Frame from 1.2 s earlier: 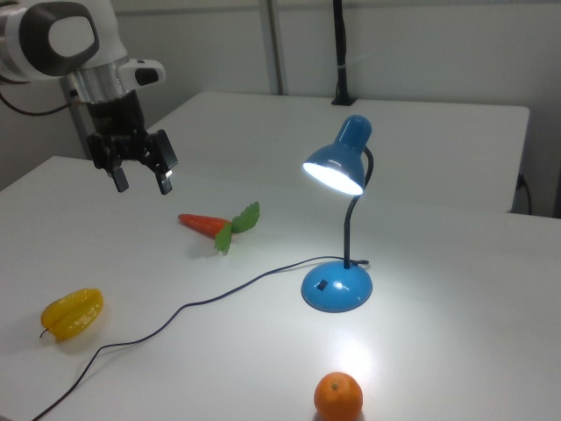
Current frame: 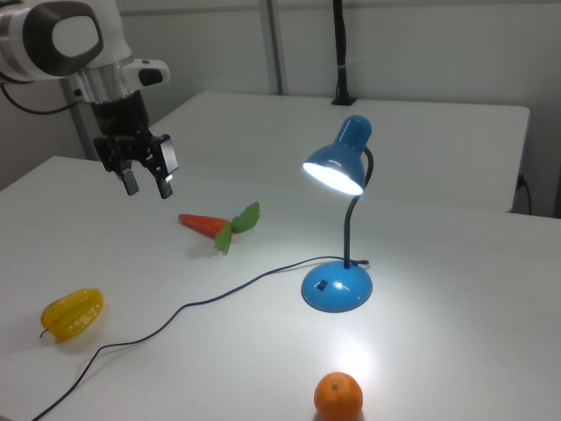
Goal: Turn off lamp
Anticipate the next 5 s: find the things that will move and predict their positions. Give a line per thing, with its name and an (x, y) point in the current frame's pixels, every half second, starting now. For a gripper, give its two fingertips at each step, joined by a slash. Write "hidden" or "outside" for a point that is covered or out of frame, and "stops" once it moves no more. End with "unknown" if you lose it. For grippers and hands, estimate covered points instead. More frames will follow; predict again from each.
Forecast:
black robot gripper: (133, 194)/(167, 197) (147, 200)/(160, 200) (182, 225)/(186, 223) (231, 263)/(235, 262) (271, 284)/(274, 281) (303, 292)/(306, 289) (311, 291)/(314, 288) (319, 290)/(322, 287) (314, 299)/(318, 297) (292, 297)/(296, 294) (230, 256)/(234, 254)

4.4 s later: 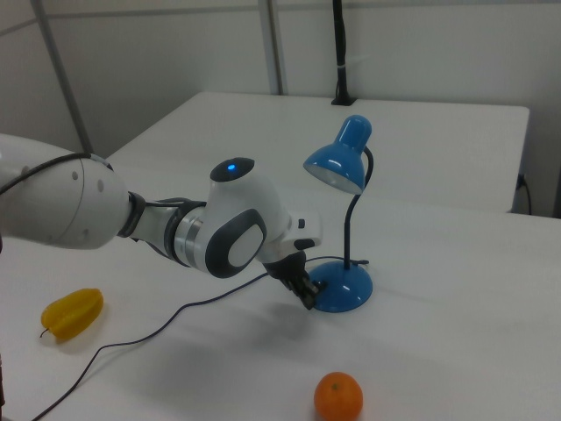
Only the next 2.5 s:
black robot gripper: (309, 308)/(313, 305) (247, 267)/(251, 265) (185, 226)/(190, 224) (142, 199)/(155, 198) (130, 192)/(162, 193) (124, 188)/(166, 190)

